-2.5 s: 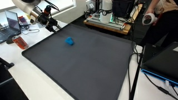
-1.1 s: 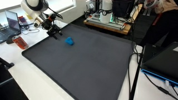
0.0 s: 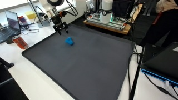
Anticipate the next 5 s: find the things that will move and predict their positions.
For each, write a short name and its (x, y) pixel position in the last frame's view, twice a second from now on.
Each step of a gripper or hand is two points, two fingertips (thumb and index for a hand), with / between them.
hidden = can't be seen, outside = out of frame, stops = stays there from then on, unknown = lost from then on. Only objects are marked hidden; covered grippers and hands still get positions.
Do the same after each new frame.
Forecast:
gripper: (61, 35)/(68, 33) (63, 32)/(70, 32) (67, 31)/(74, 32) (70, 30)/(77, 33) (71, 29)/(77, 33) (73, 26)/(79, 32) (73, 26)/(77, 34) (75, 27)/(76, 37) (75, 29)/(77, 38) (74, 31)/(73, 41) (73, 35)/(70, 44)

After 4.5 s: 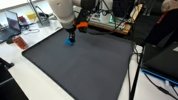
large blue dough lump: (70, 41) hidden hidden hidden hidden hidden hidden hidden hidden (69, 36) (69, 30)
small blue dough piece: (69, 39) hidden hidden hidden hidden hidden hidden hidden hidden hidden (66, 28)
gripper: (74, 31)/(74, 41) (73, 34)/(70, 44) (73, 38)/(68, 46) (74, 40)/(68, 47) (74, 39)/(68, 46) (73, 39)/(68, 44) (71, 41)/(70, 42) (71, 41)/(70, 42) (70, 40)/(69, 40) (70, 34)/(69, 34) (69, 28)/(69, 28)

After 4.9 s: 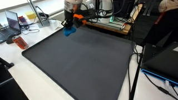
large blue dough lump: (69, 31) (68, 26) (67, 19) (65, 11) (64, 5) (64, 10) (72, 40) (75, 55) stops
small blue dough piece: (66, 29) (65, 24) (63, 16) (63, 10) hidden hidden hidden hidden (57, 10) (60, 13) (66, 18)
gripper: (69, 29)/(69, 29) (68, 24)/(67, 24) (67, 16)/(67, 16) (65, 5)/(64, 5) outside outside outside outside (68, 7)/(56, 7) (70, 13)/(60, 17) (73, 16)/(66, 24)

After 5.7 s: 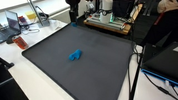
small blue dough piece: (74, 24) (75, 26) (77, 28) (78, 30) (78, 37) (76, 44) (73, 52) (70, 52) (67, 56) (63, 61) (59, 66)
white VR controller: hidden hidden hidden hidden hidden hidden hidden (175, 12) (170, 9) (163, 7) (157, 4)
human hand: outside outside outside outside outside outside outside (176, 8)/(170, 18) (171, 6)/(165, 14) (165, 4)/(158, 10) (159, 1)/(152, 6)
gripper: (76, 16)/(75, 25) (75, 17)/(77, 26) (73, 18)/(77, 26) (72, 25)/(79, 32) (71, 30)/(79, 37) (70, 37)/(76, 45) (68, 44)/(74, 52) (68, 45)/(72, 52) (65, 45)/(68, 52) (64, 46)/(66, 52) (61, 48)/(63, 52)

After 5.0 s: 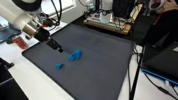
white VR controller: (157, 4) (160, 1) hidden hidden hidden hidden hidden hidden hidden hidden hidden
gripper: (61, 48)/(63, 52) (63, 46)/(66, 49) (62, 44)/(65, 47) (63, 39)/(68, 42) (68, 33)/(73, 37) (71, 30)/(76, 35) (75, 30)/(80, 37) (79, 31)/(85, 39) (80, 32)/(86, 42) (79, 35)/(86, 47) (75, 42)/(83, 55)

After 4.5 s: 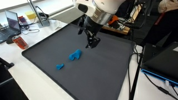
gripper: (80, 34)/(86, 47) (75, 41)/(83, 54) (75, 44)/(83, 57) (78, 47)/(85, 58) (82, 48)/(89, 58) (81, 48)/(91, 56) (81, 40)/(89, 45) (80, 38)/(88, 40) (79, 38)/(87, 40) (76, 39)/(85, 40) (74, 44)/(83, 45)

